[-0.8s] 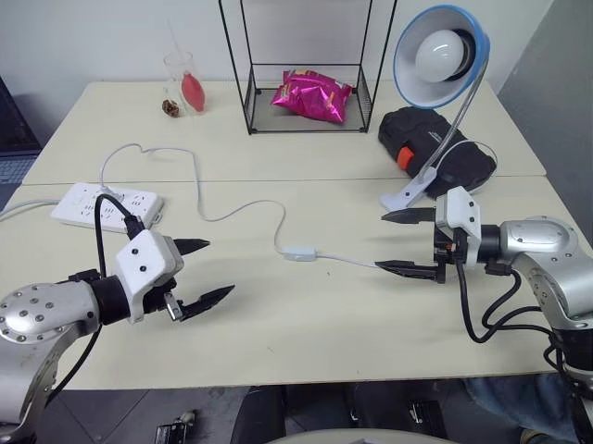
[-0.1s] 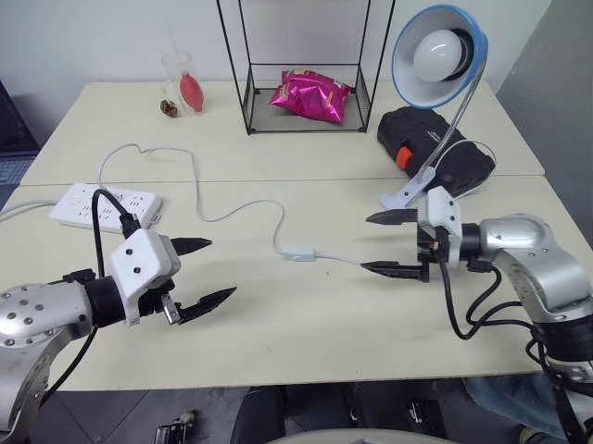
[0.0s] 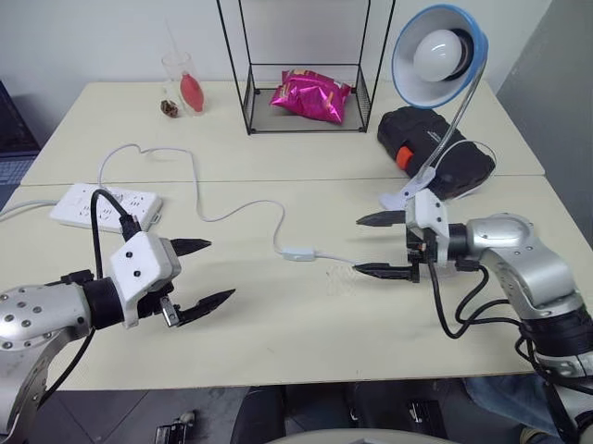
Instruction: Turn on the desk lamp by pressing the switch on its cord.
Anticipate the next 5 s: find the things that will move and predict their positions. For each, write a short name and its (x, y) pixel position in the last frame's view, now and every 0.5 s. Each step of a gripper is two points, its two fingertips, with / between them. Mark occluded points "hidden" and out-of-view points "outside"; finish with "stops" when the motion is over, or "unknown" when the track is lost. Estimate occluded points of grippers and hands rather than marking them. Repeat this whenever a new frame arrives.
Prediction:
white inline cord switch: (299, 254) (299, 254) (299, 254) (298, 255) (293, 257) (289, 258) (291, 258) (295, 259) (289, 261) stops
left gripper: (212, 242)/(236, 289) (218, 250)/(239, 299) (221, 253)/(242, 302) (226, 247)/(246, 296) (252, 235)/(268, 286) (273, 234)/(285, 282) (281, 242)/(289, 274) (286, 253)/(290, 265) (288, 251)/(292, 274) stops
right gripper: (356, 222)/(352, 266) (321, 227)/(316, 266) (310, 234)/(306, 265) (308, 247)/(306, 262) (303, 252)/(303, 264) (300, 253)/(298, 265) (302, 253)/(301, 265) (306, 253)/(306, 265) (301, 256)/(300, 268) stops

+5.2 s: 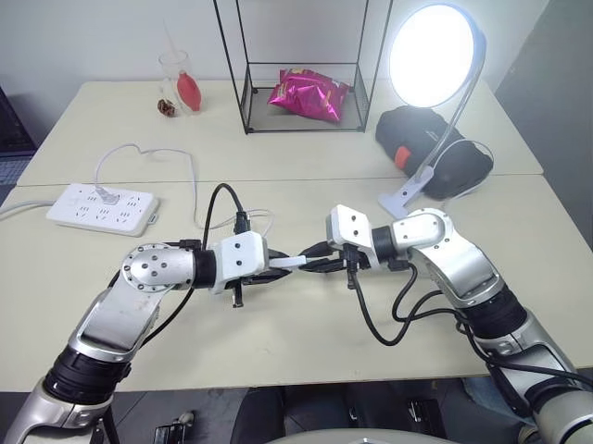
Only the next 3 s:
white inline cord switch: (288, 263) (289, 264) (283, 263) (286, 239) stops
left gripper: (290, 257)/(293, 271) (290, 258)/(294, 272) (288, 248)/(292, 280) (259, 250)/(267, 283) (245, 249)/(256, 282) (224, 249)/(238, 279) (205, 251)/(222, 279)
right gripper: (298, 255)/(298, 268) (299, 255)/(299, 268) (295, 255)/(294, 269) (297, 234)/(295, 245) (301, 226)/(297, 247) (329, 219)/(326, 256) (361, 225)/(361, 270)

